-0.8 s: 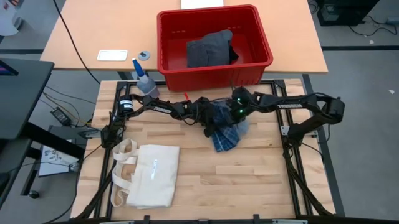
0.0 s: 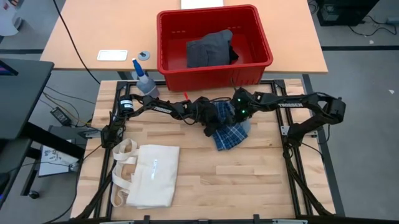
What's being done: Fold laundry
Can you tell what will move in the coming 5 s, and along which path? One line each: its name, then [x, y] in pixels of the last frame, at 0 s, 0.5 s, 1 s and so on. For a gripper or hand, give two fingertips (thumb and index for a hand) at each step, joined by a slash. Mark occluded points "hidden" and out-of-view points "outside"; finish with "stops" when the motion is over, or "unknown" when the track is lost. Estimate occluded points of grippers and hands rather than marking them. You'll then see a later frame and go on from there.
blue plaid shorts: [228, 125] [226, 123] [227, 112] [223, 54] [221, 49] [219, 43] stops
robot's left gripper: [217, 122]/[219, 127] [216, 121]/[217, 127] [204, 100]/[206, 107] [200, 102]/[202, 108] [186, 101]/[189, 107] [186, 102]/[189, 107] [200, 108]/[202, 113] [210, 112]/[212, 117] [215, 116]/[218, 121] [213, 120]/[216, 124] [211, 118]/[213, 123]
robot's right gripper: [224, 124]/[231, 122] [222, 121]/[224, 120] [229, 111]/[229, 110] [229, 58]/[230, 58] [215, 34]/[217, 34] [225, 42]/[232, 42] [236, 59]/[241, 57] [235, 97]/[239, 94] [232, 104]/[239, 101] [224, 116]/[230, 112] [222, 117]/[223, 117]

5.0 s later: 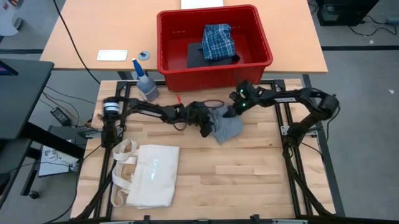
light gray garment: [223, 123] [222, 65] [216, 29] [217, 40] stops
hand on the right: outside outside [244, 173]/[254, 164] [243, 168]/[257, 162] [279, 184]/[293, 176] outside outside outside outside outside outside
robot's left gripper: [211, 118]/[213, 123] [193, 98]/[196, 104] [181, 91]/[185, 97] [175, 95]/[179, 101] [164, 92]/[168, 97] [132, 86]/[137, 90] [142, 101]/[143, 102] [149, 111]/[149, 111] [152, 115]/[152, 115] stops
robot's right gripper: [222, 117]/[223, 117] [226, 62]/[227, 62] [220, 19]/[221, 19] [217, 32]/[222, 36] [241, 23]/[249, 23] [254, 44]/[261, 42] [257, 75]/[260, 73] [259, 90]/[260, 87] [259, 103]/[256, 99] stops

